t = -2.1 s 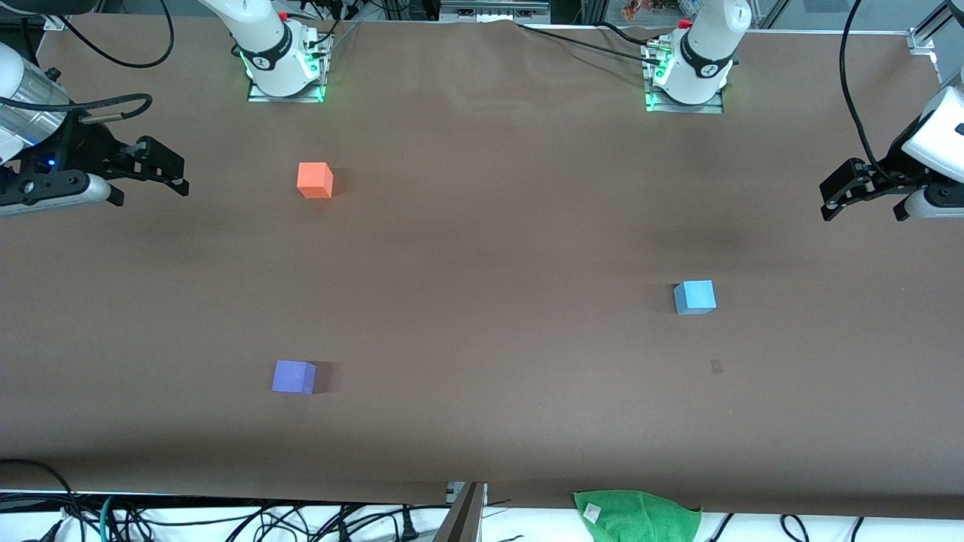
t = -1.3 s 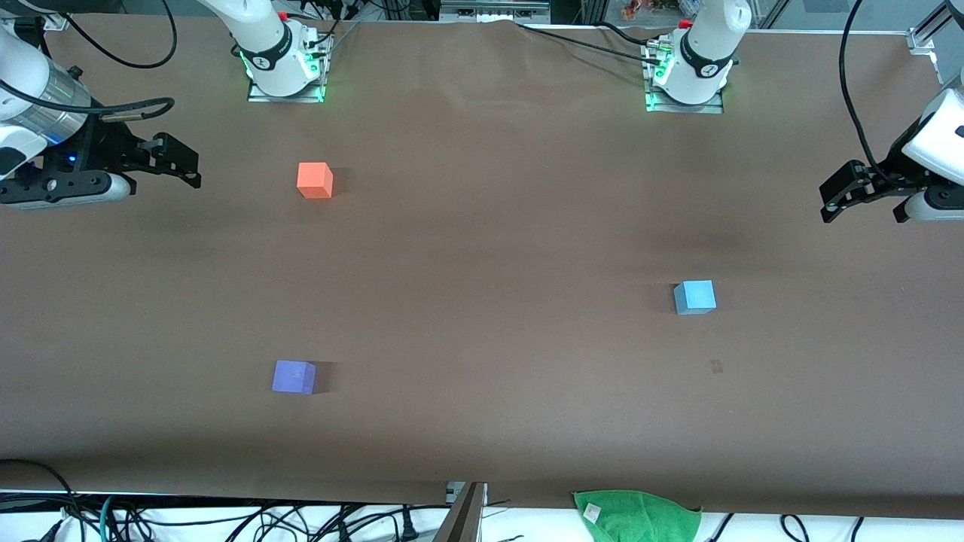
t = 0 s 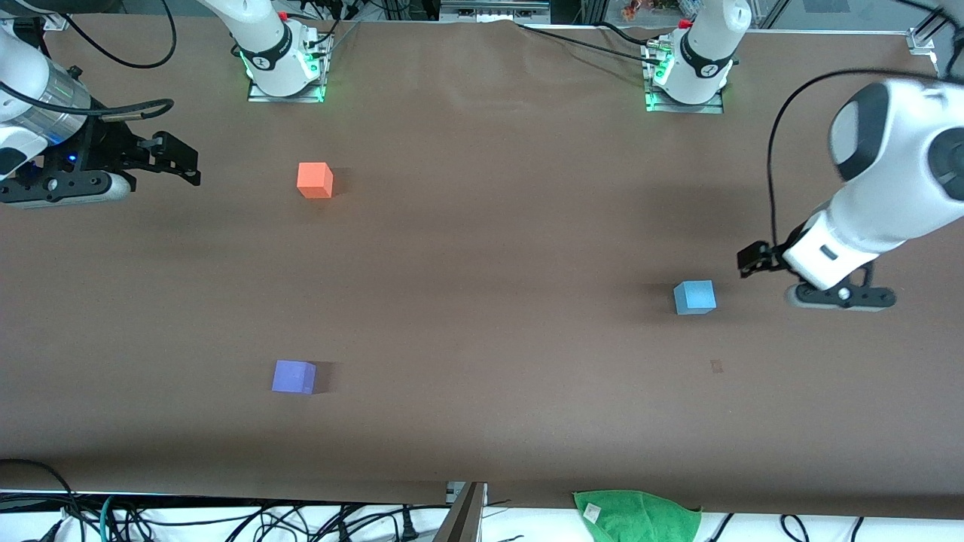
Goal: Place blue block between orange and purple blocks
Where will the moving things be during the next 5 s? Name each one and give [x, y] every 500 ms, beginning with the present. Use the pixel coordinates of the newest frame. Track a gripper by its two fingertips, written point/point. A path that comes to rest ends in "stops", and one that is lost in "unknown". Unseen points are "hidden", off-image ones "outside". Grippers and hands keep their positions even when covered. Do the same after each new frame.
light blue block: [694, 297] [694, 297] [694, 297] [694, 297] [691, 298] [648, 288] hidden hidden hidden [467, 251] [467, 251]
robot's left gripper: [743, 273]/[796, 276] [693, 293]/[737, 297] [681, 300]/[723, 304] [675, 296]/[713, 299] [682, 299]/[707, 301] [623, 279]/[651, 282] [479, 245]/[505, 247] [452, 248]/[480, 252] [452, 248]/[495, 253] [571, 258]/[625, 258] [722, 273]/[782, 275]
robot's right gripper: [138, 186]/[196, 180] [138, 186]/[196, 180] [138, 186]/[196, 180] [136, 185]/[194, 180] [136, 184]/[194, 179] [135, 184]/[194, 179] [134, 191]/[193, 186] [147, 219]/[203, 215] [158, 229]/[213, 226] [184, 228]/[236, 224] [298, 234]/[345, 239]

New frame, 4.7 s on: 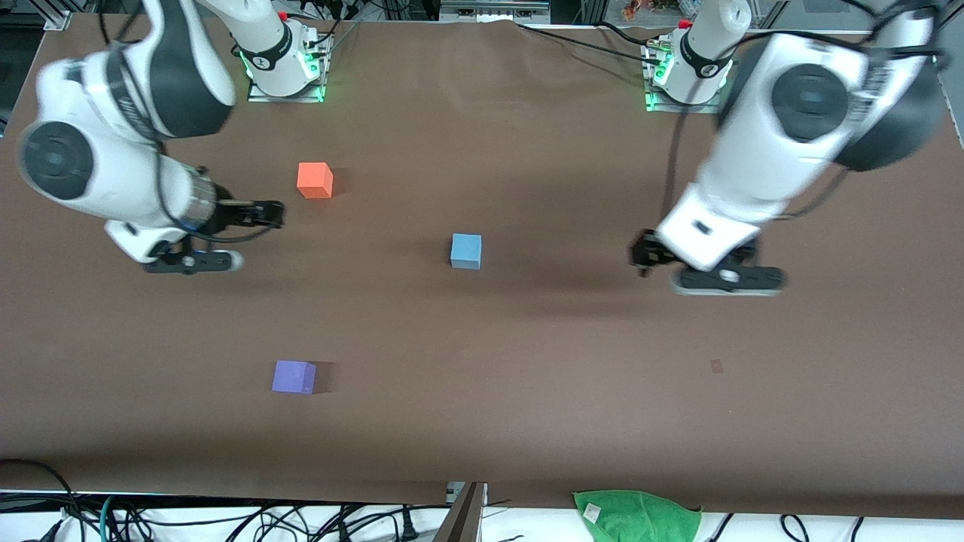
light blue block: [467, 251] [467, 251] [467, 251] [468, 255] [467, 259] [382, 263] [320, 255] [307, 261] stops
robot's left gripper: [646, 271]/[704, 272] [766, 256]/[829, 263] [792, 200]/[855, 207] [779, 207]/[837, 214] stops
robot's right gripper: [229, 224]/[279, 223] [365, 242]/[408, 250] [437, 245]/[476, 255] [453, 248]/[489, 255] [457, 252]/[481, 257] [372, 263]/[399, 265] [294, 249]/[319, 248] [295, 260]/[318, 259] [293, 267]/[320, 266] [266, 261]/[306, 259] [186, 222]/[232, 218]

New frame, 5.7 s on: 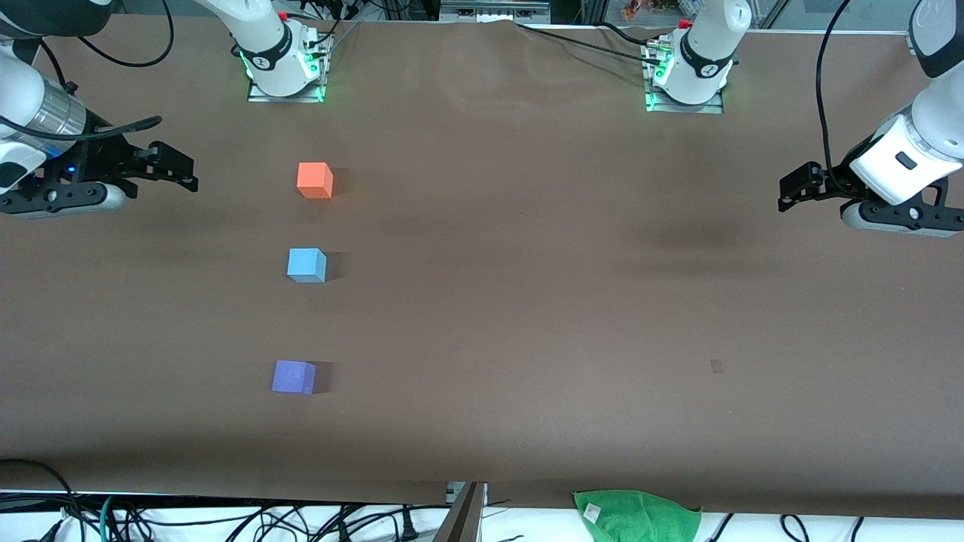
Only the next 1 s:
robot's right gripper: [138, 193]/[193, 187] [143, 180]/[199, 174] [138, 173]/[195, 167]

